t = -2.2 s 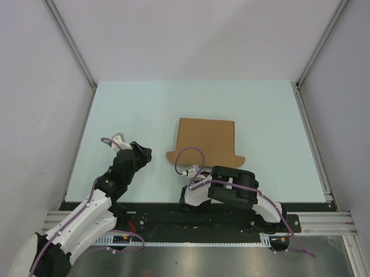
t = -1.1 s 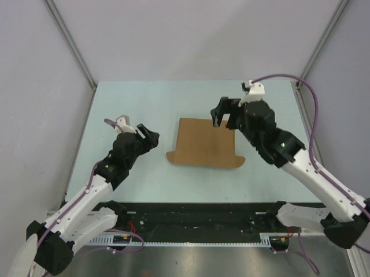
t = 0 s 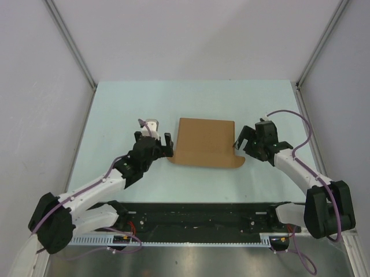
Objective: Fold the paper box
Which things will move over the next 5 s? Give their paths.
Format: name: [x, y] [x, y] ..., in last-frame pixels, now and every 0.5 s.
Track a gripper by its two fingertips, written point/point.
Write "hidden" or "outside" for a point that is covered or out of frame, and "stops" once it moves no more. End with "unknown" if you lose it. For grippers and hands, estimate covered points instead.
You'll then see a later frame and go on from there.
brown cardboard box: [206, 143] [205, 144] [201, 147] [200, 148] [200, 148] [198, 152] [195, 157] [192, 161] [190, 163] [193, 162] [193, 161]
robot's left gripper: [153, 141]/[172, 143] [166, 142]/[182, 142] [163, 141]/[179, 139] [162, 140]/[168, 139] [171, 179]/[172, 178] [168, 170]/[171, 168] [159, 167]/[162, 164] [140, 159]/[145, 154] [154, 160]/[158, 156] [153, 157]/[157, 153] [150, 166]/[154, 163]
robot's right gripper: [234, 145]/[250, 153] [227, 144]/[239, 150] [223, 150]/[238, 156] [227, 111]/[240, 117] [216, 120]/[226, 124] [217, 139]/[228, 143] [225, 132]/[238, 136] [198, 147]/[208, 146] [193, 149]/[202, 147] [207, 140]/[216, 140] [212, 146]/[216, 146]

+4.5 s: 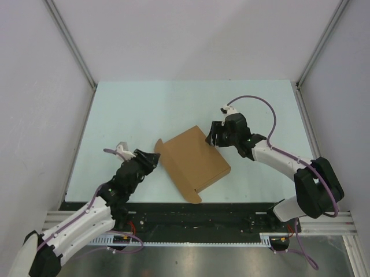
brown cardboard box: [193, 162] [193, 161] [193, 160] [195, 153] [206, 138] [211, 131] [212, 132] [213, 133] [215, 134] [217, 135] [218, 136]
robot's left gripper: [154, 157]/[158, 154] [150, 166]/[154, 163] [150, 166]/[154, 163] [150, 166]/[154, 162] [158, 170]/[162, 166] [178, 138]/[182, 134] [180, 136]/[185, 132] [183, 122]/[188, 117] [193, 146]/[199, 143] [203, 151]/[208, 149] [194, 151]/[200, 148]
robot's right gripper: [206, 140]/[216, 140] [212, 146]/[216, 146] [212, 144]/[215, 144] [215, 140]/[218, 140] [222, 146]/[225, 146] [223, 147]/[227, 148] [227, 144]/[233, 145] [230, 135]/[239, 140] [224, 131]/[231, 136] [228, 127]/[236, 133] [243, 123]/[252, 130]

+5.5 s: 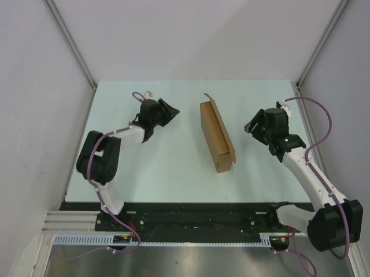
brown cardboard box: [218, 136] [218, 136] [218, 136] [218, 136] [218, 135] [218, 134] [219, 133] [220, 137] [219, 141] [219, 144] [218, 147]
robot's left gripper: [173, 117]/[179, 112] [184, 108]/[189, 103] [193, 107]/[198, 102] [179, 116]/[185, 110] [189, 109]/[194, 104] [196, 113]/[201, 108] [196, 121]/[201, 117] [189, 127]/[194, 122] [185, 140]/[190, 136] [186, 136]/[191, 131] [183, 147]/[188, 143]
robot's right gripper: [247, 126]/[257, 133] [249, 145]/[260, 153] [245, 159]/[255, 167] [232, 183]/[243, 186] [237, 173]/[237, 173] [227, 164]/[227, 164] [234, 161]/[234, 161] [240, 161]/[240, 161] [244, 163]/[244, 163] [245, 163]/[246, 163] [248, 161]/[249, 162]

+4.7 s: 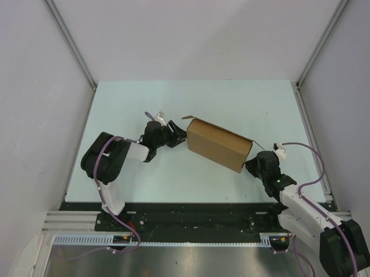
robot's left gripper: [186, 139]/[191, 135] [180, 151]/[186, 147] [162, 148]/[169, 143] [149, 146]/[158, 141] [146, 142]/[155, 137] [145, 142]/[155, 137] [144, 142]/[154, 137] [143, 138]/[153, 133] [156, 123]/[167, 126] [169, 124]/[179, 133] [179, 125]/[184, 131]
robot's right gripper: [246, 162]/[247, 163] [248, 161]/[249, 161] [257, 150]/[261, 153] [266, 141]/[274, 145] [252, 143]/[265, 141] [255, 144]/[266, 139] [254, 140]/[260, 137] [256, 137]/[257, 136] stops

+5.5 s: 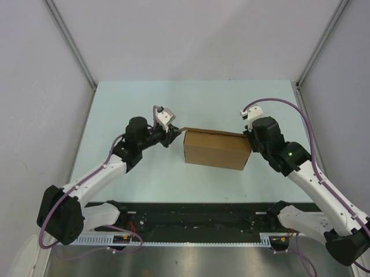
robot's right gripper: [255, 137]/[256, 137] [255, 137]/[256, 136] [254, 136]/[254, 136] [249, 137]/[249, 137] [245, 139]/[251, 138] [253, 141]/[254, 141] [253, 143]/[253, 143] [254, 143]/[254, 143] [254, 143]/[254, 143] stops

